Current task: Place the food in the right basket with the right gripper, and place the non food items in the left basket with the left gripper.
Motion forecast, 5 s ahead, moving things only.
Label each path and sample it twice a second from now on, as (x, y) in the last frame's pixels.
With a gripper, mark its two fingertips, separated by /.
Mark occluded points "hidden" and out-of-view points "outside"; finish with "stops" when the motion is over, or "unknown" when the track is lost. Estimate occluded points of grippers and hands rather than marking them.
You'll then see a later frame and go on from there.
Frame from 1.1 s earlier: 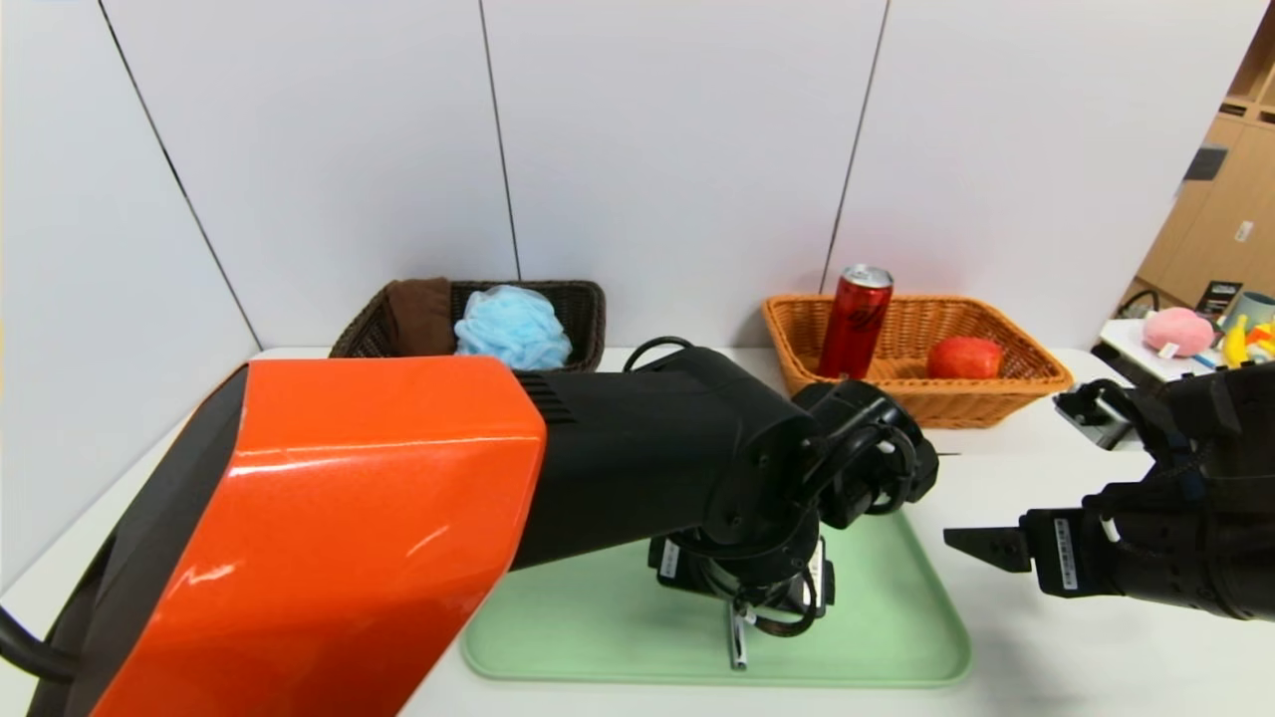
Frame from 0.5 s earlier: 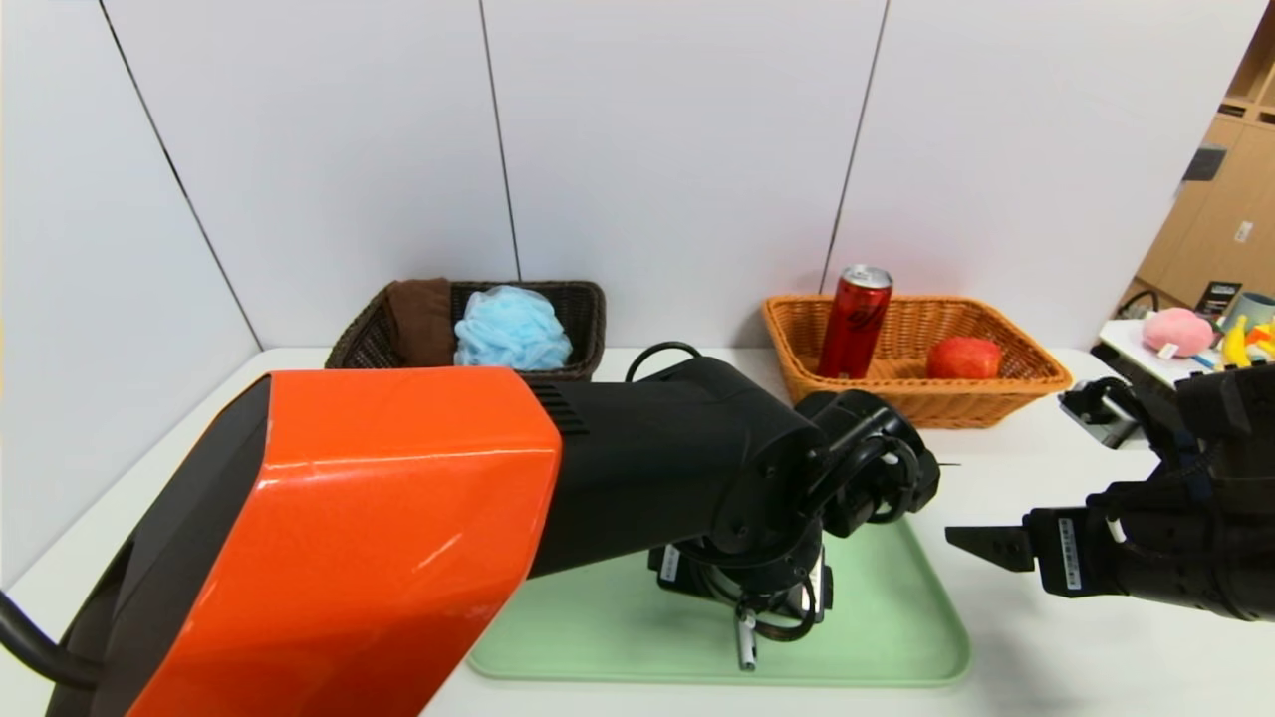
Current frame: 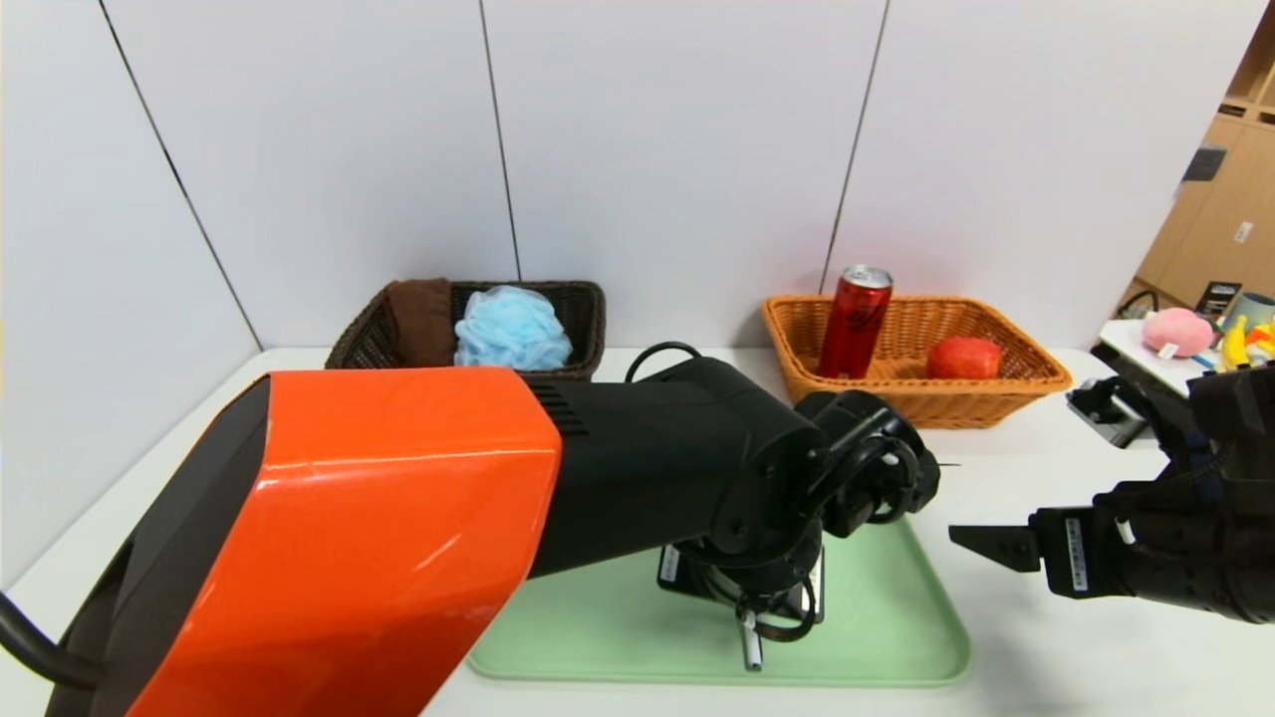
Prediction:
white marker pen: (747, 625) (734, 623) (663, 484) (589, 335) (460, 292) (436, 325) (451, 336) stops
robot's left gripper: (699, 574)/(772, 590) (737, 585)/(740, 585) (737, 533)/(740, 533) (596, 296)/(599, 295) (448, 256)/(451, 256) (428, 306)/(430, 305) (416, 319)/(448, 311) (365, 224)/(438, 215) (126, 38)/(262, 34) outside outside
robot's right gripper: (967, 540)/(1070, 532) (976, 542)/(1080, 534) (987, 554)/(1092, 545) (981, 527)/(1086, 521) (953, 369)/(1053, 371) (948, 362)/(1046, 364) (944, 369)/(1042, 370) (973, 323)/(1081, 317) (1078, 313)/(1209, 294) (1248, 389)/outside outside

